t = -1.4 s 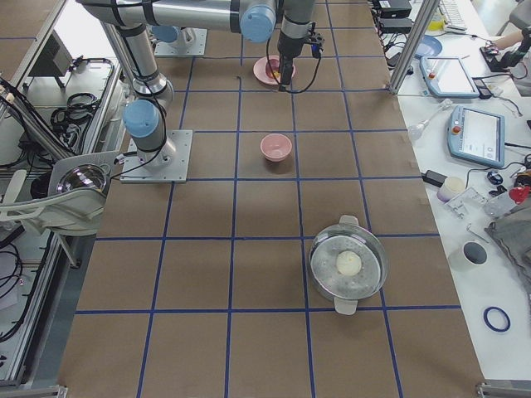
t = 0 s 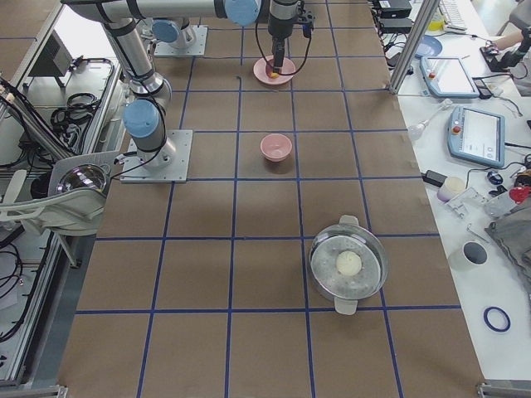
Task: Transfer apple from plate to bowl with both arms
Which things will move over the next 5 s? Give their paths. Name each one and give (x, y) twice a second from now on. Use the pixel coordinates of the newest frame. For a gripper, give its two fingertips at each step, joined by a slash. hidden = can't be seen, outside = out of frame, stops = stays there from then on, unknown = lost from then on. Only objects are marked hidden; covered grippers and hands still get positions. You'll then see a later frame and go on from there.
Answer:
red-yellow apple: (274, 72) (274, 72) (274, 72) hidden hidden hidden hidden (274, 72) (280, 62) (287, 51) (286, 50)
small pink bowl: (275, 147) (275, 147) (275, 147) (275, 147) (275, 147) (275, 147) (275, 147) (275, 147) (278, 136) (281, 123) (278, 113)
left gripper: (275, 75)/(278, 70) (271, 75)/(273, 71) (270, 75)/(273, 71) (275, 95)/(278, 91) (281, 120)/(284, 116) (284, 141)/(288, 137) (280, 151)/(283, 147) (276, 161)/(279, 156) (279, 153)/(281, 149) (283, 139)/(284, 136) (281, 128)/(283, 125)
right gripper: outside outside outside outside outside (283, 51)/(286, 46) (280, 63)/(282, 56) (278, 74)/(277, 67) (284, 67)/(282, 60) (292, 57)/(288, 50) (291, 55)/(285, 49)

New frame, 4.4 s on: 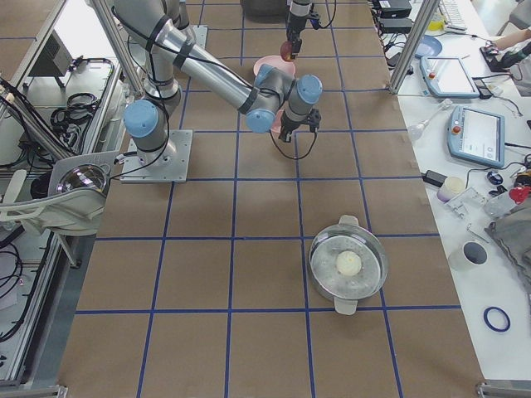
red-yellow apple: (287, 51) (286, 51) (285, 50) (283, 53) (279, 74) (274, 95) stops
small pink bowl: (281, 124) (279, 114) (276, 105) (274, 98) stops
left gripper: (283, 140)/(285, 138) (281, 129)/(283, 127) (279, 118)/(281, 116) (278, 111)/(280, 109) (279, 119)/(282, 116) (280, 127)/(284, 123) (281, 111)/(284, 107) (282, 95)/(284, 91) (283, 80)/(285, 76) (283, 77)/(285, 73) (284, 75)/(285, 71)
right gripper: (292, 57)/(288, 50) (291, 55)/(285, 49) (291, 54)/(282, 49) (289, 57)/(279, 52) (284, 76)/(274, 72) (280, 96)/(269, 92) outside outside outside outside outside

